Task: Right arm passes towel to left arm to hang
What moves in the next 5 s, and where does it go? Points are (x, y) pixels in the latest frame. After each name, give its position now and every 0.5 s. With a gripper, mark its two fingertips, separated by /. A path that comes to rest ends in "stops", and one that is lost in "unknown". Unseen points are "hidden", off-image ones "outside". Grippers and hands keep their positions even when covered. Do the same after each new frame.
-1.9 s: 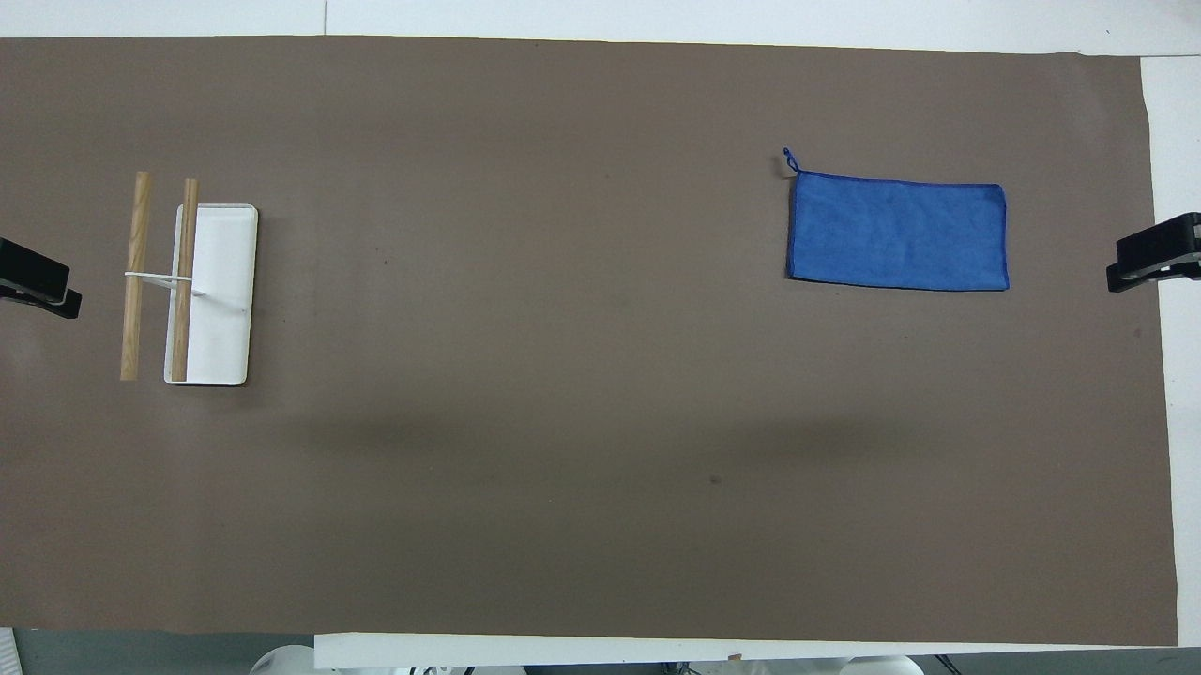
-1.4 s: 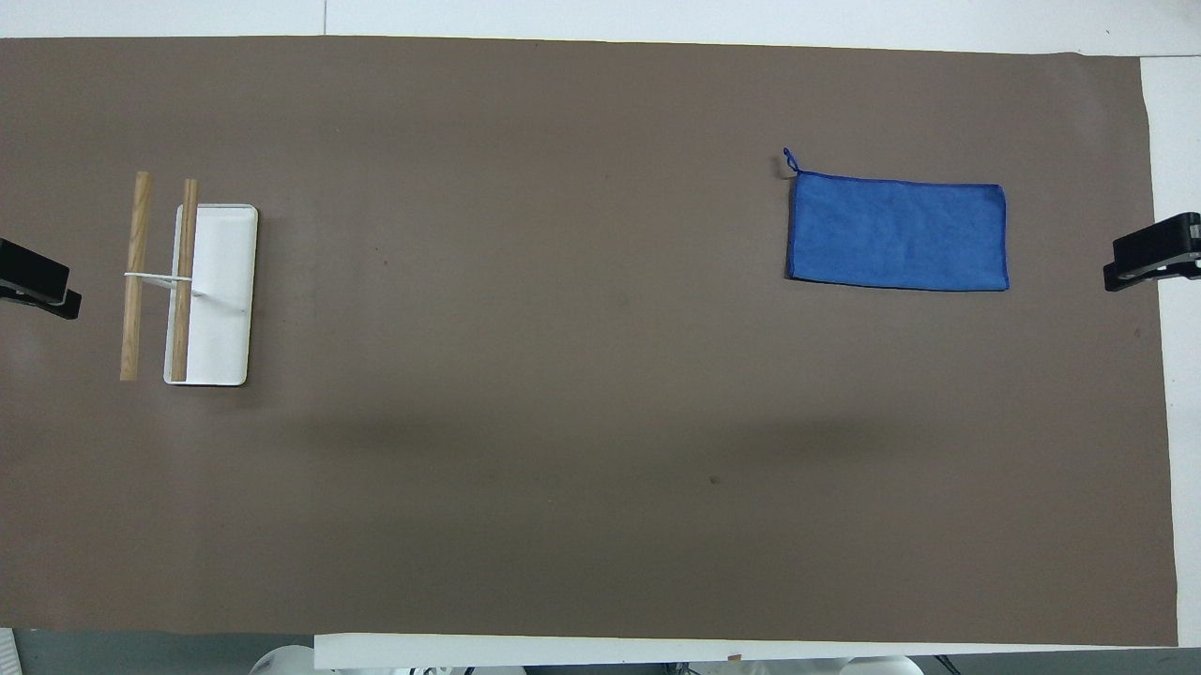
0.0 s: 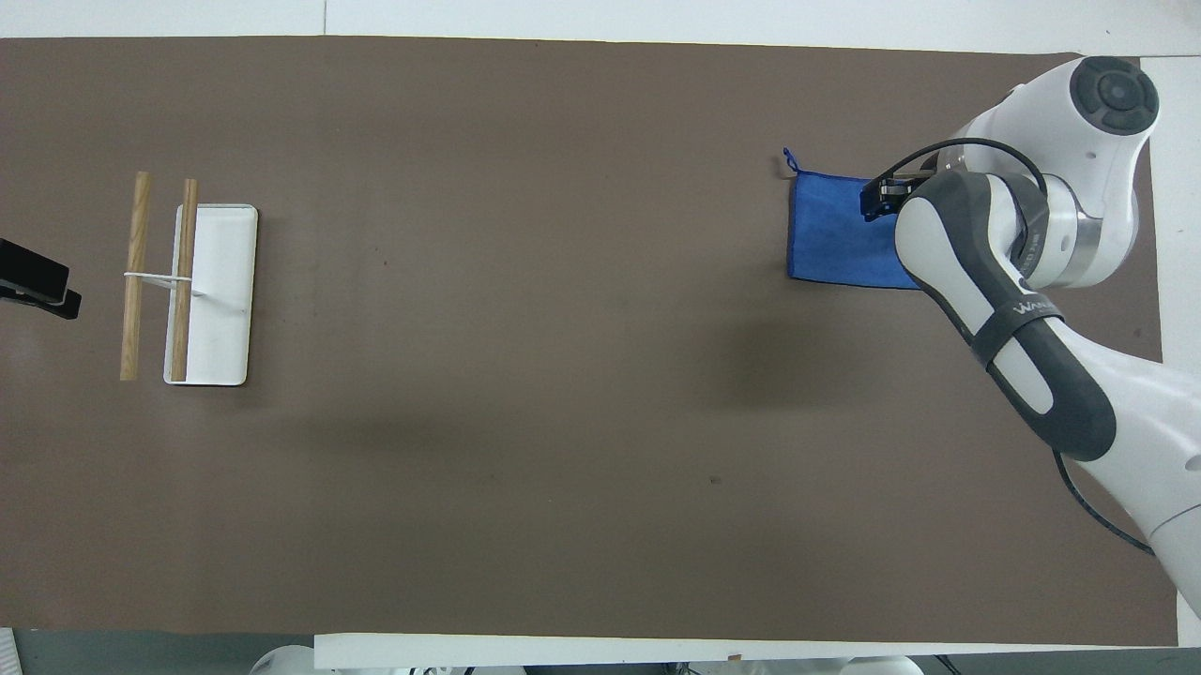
blue towel: (897, 232) (897, 233) (896, 234) (860, 227) (709, 224) (516, 240) (463, 246) stops
robot's left gripper: (68, 307)/outside (68, 307)/outside (68, 307)/outside (68, 307)/outside (76, 309)/outside (212, 297)/(105, 318) (212, 297)/(105, 318) (261, 282)/(160, 313) (321, 269)/(232, 318) (410, 204)/(352, 281) (441, 172)/(406, 252)
robot's right gripper: (923, 213)/(868, 214) (922, 232)/(870, 235) (901, 239)/(881, 241) (895, 228)/(892, 228) (764, 187)/(762, 185) (549, 200)/(546, 197) (503, 205)/(502, 202) stops

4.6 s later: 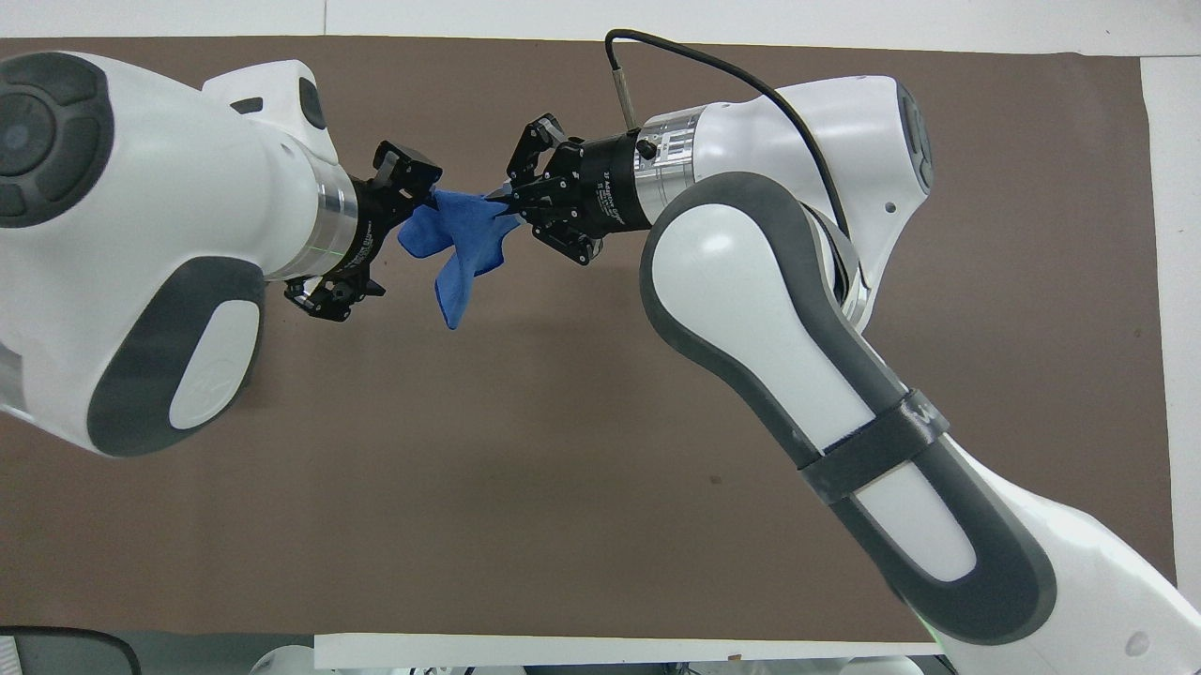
blue towel: (460, 244) (463, 243) (465, 242) (467, 243) (470, 245) (476, 247) (467, 247) (410, 236) (281, 231) (175, 245) (152, 249)
robot's left gripper: (426, 199)/(376, 279) (440, 166)/(407, 245) (430, 161)/(402, 237) (443, 190)/(422, 243) (445, 209)/(428, 248) (459, 231)/(445, 260) (436, 233)/(434, 238) (346, 200)/(344, 205) (188, 177)/(185, 182) (28, 196)/(26, 200) outside
robot's right gripper: (497, 208)/(495, 204) (497, 208)/(495, 204) (497, 208)/(495, 204) (497, 207)/(495, 204) (497, 207)/(495, 204) (497, 207)/(495, 204) (497, 208)/(495, 204) (545, 227)/(513, 182) (784, 201)/(710, 182) (984, 189)/(886, 185) outside/(1107, 202)

